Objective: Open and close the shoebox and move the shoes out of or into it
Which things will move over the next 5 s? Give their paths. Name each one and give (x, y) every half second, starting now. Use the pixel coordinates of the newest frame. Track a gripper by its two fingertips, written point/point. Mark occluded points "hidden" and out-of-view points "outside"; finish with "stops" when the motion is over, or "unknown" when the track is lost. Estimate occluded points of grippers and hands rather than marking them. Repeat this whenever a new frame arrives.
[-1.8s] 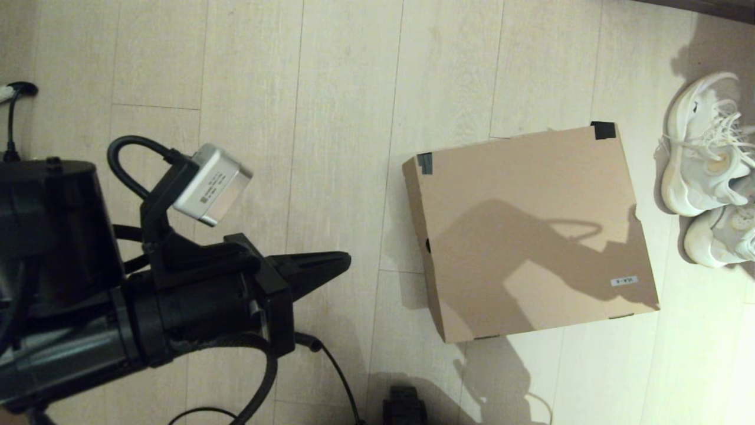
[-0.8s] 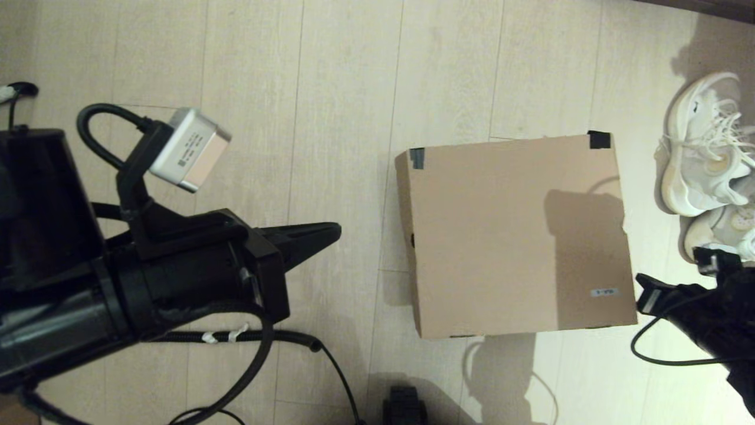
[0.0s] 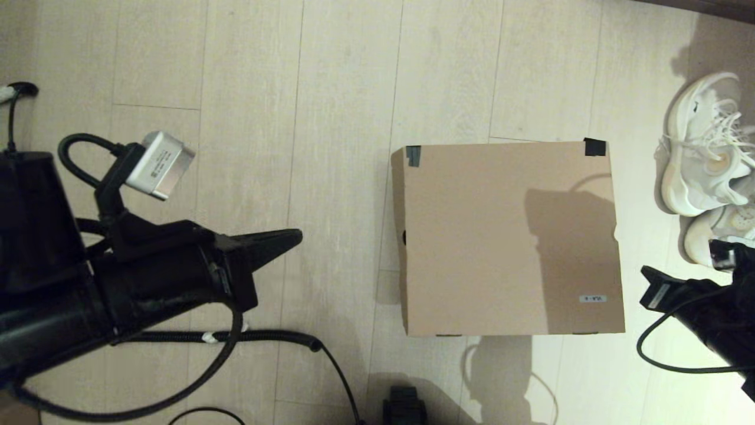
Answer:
brown cardboard shoebox: (508, 237) (508, 237) (508, 237) (508, 237) (503, 237) (488, 234) (485, 234) stops
robot's left gripper: (289, 235)/(291, 236) (273, 254)/(274, 254) (305, 239)/(305, 239) (337, 255)/(338, 254) (359, 262)/(360, 262) (348, 231)/(349, 231) (344, 218)/(345, 217) (342, 225)/(343, 225) (356, 226)/(357, 225) (362, 222)/(363, 221) (356, 219)/(357, 218)
robot's right gripper: (644, 271)/(645, 271) (634, 261)/(636, 261) (637, 249)/(639, 249) (617, 255)/(618, 256) (596, 264)/(597, 265) (585, 258)/(586, 259) (589, 257)/(590, 258) (586, 266)/(587, 267) (577, 256)/(578, 257) (584, 255)/(585, 256) (609, 250)/(610, 251)

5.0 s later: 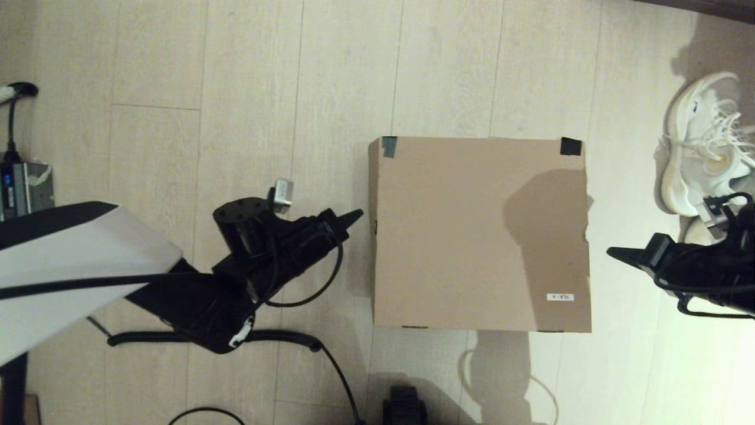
brown cardboard shoebox: (480, 234) (480, 234) (482, 234) (495, 240) (495, 240) (495, 240) (495, 240) (494, 240) (493, 238) (493, 236) (492, 229)
robot's left gripper: (356, 219)/(357, 218) (347, 211)/(348, 211) (358, 215)/(359, 214) (373, 246)/(374, 246) (364, 276)/(365, 276) (365, 295)/(366, 295) (372, 297)/(373, 297) stops
robot's right gripper: (609, 250)/(610, 251) (673, 220)/(675, 220) (656, 253)/(658, 253) (681, 237)/(683, 238) (659, 259)/(661, 259) (643, 254)/(645, 255) (655, 288)/(655, 289) (603, 305)/(603, 306) (593, 311)/(593, 312) (589, 308)/(589, 308) (597, 293)/(597, 294)

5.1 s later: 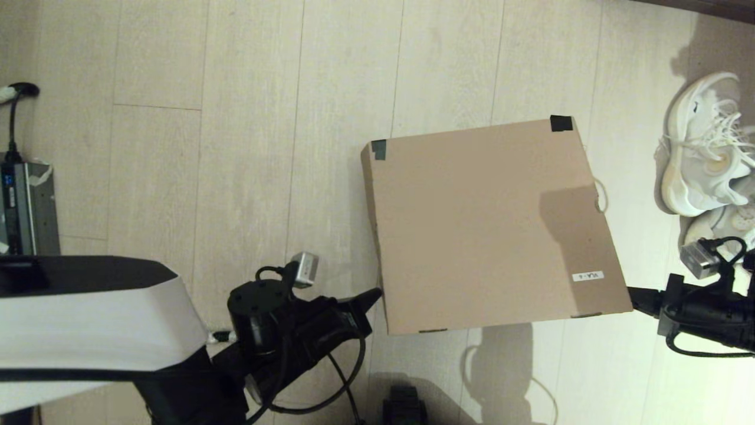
brown cardboard shoebox: (492, 227) (486, 214) (479, 201) (474, 190) (473, 184) (475, 177) (478, 169) (478, 167) (476, 153) (475, 140) (472, 126)
robot's left gripper: (372, 298)/(374, 298) (344, 284)/(345, 284) (309, 299)/(310, 299) (324, 308)/(325, 308) (351, 310)/(352, 310) (344, 261)/(345, 260) (332, 227)/(333, 226) (323, 226)/(324, 225) (315, 224)/(316, 223) (315, 191)/(316, 190) (296, 223)/(297, 222)
robot's right gripper: (599, 290)/(599, 291) (608, 270)/(607, 271) (606, 229)/(605, 231) (613, 192)/(612, 193) (612, 171)/(611, 173) (612, 166)/(612, 167) (611, 159)/(610, 161) (610, 152)/(609, 153) (610, 121)/(609, 123) (590, 69)/(589, 72) (569, 52)/(568, 54)

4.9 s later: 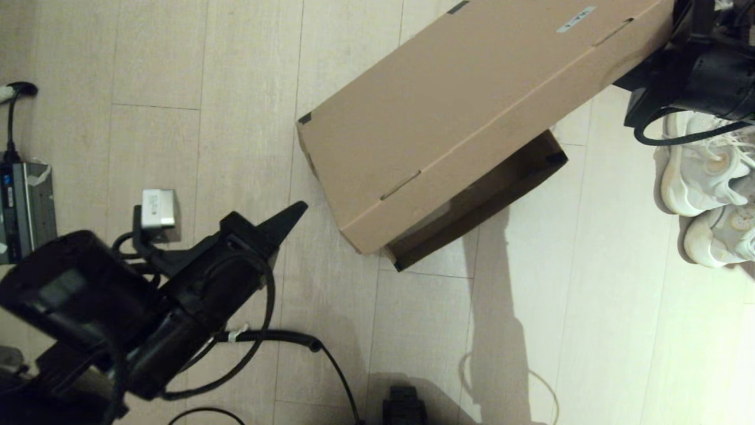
brown cardboard shoebox: (473, 127) (467, 119) (455, 109) (442, 100) (427, 89) (403, 70) (398, 65) (398, 66) (398, 68) (413, 82) (422, 91)
robot's left gripper: (299, 215)/(300, 214) (313, 231)/(313, 230) (333, 227)/(334, 226) (327, 168)/(327, 166) (296, 110)/(296, 108) (286, 48)/(286, 46) outside outside (283, 126)/(284, 126) (322, 157)/(323, 157) (342, 155)/(343, 155)
robot's right gripper: (572, 52)/(571, 55) (562, 43)/(561, 46) (565, 15)/(564, 19) (560, 14)/(558, 17) (545, 26)/(544, 29) (540, 34)/(539, 38) (490, 149)/(490, 150) (467, 152)/(469, 152) (476, 138)/(477, 138) (487, 177)/(488, 177) (473, 230)/(474, 229)

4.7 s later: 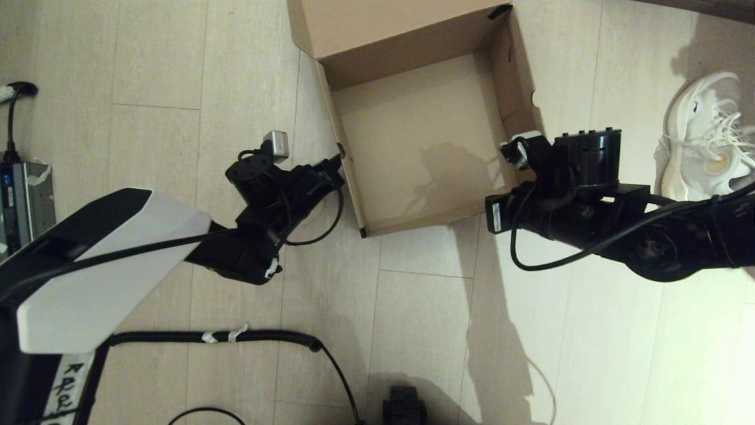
brown cardboard shoebox: (421, 90) (424, 93) (427, 97) (435, 108) (442, 118) (442, 124) (442, 130) stops
robot's left gripper: (338, 160)/(339, 159) (334, 151)/(335, 150) (298, 151)/(299, 150) (266, 162)/(267, 161) (246, 145)/(247, 145) (227, 145)/(228, 144) (190, 147)/(191, 146) (169, 155)/(170, 154) (178, 169)/(179, 168) (182, 176)/(183, 175) (184, 188)/(185, 188)
robot's right gripper: (486, 199)/(487, 199) (462, 252)/(463, 251) (464, 209)/(465, 208) (510, 187)/(512, 187) (500, 251)/(501, 250) (517, 227)/(519, 227) (741, 156)/(746, 156) outside outside outside (728, 191)/(746, 233)

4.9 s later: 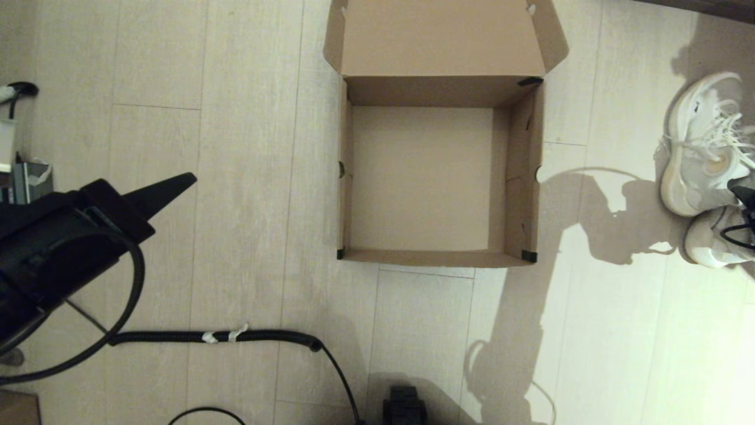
white sneaker with black logo: (709, 145) (709, 146) (708, 146) (714, 128) (725, 96) (658, 100) (614, 95) (516, 119) (438, 164) (404, 191) (404, 175)
white sneaker: (734, 218) (738, 216) (742, 213) (746, 210) (752, 207) (720, 166) (699, 139) (600, 136) (518, 175) (480, 201) (481, 202)
robot's left gripper: (184, 186)/(185, 185) (182, 197)/(183, 196) (171, 202)/(172, 202) (149, 217)/(151, 216) (144, 224)/(146, 223) (154, 233)/(156, 233) (157, 235)/(159, 235) (160, 240)/(162, 239) (161, 241)/(162, 240) (160, 245)/(162, 245) (162, 257)/(163, 257)
robot's right gripper: (735, 192)/(751, 236) (707, 192)/(724, 211) (720, 196)/(730, 205) outside outside (716, 137)/(727, 149) (709, 104)/(724, 112) (588, 139)/(603, 141) (500, 199)/(513, 198) (453, 223)/(465, 222) (456, 200)/(467, 199)

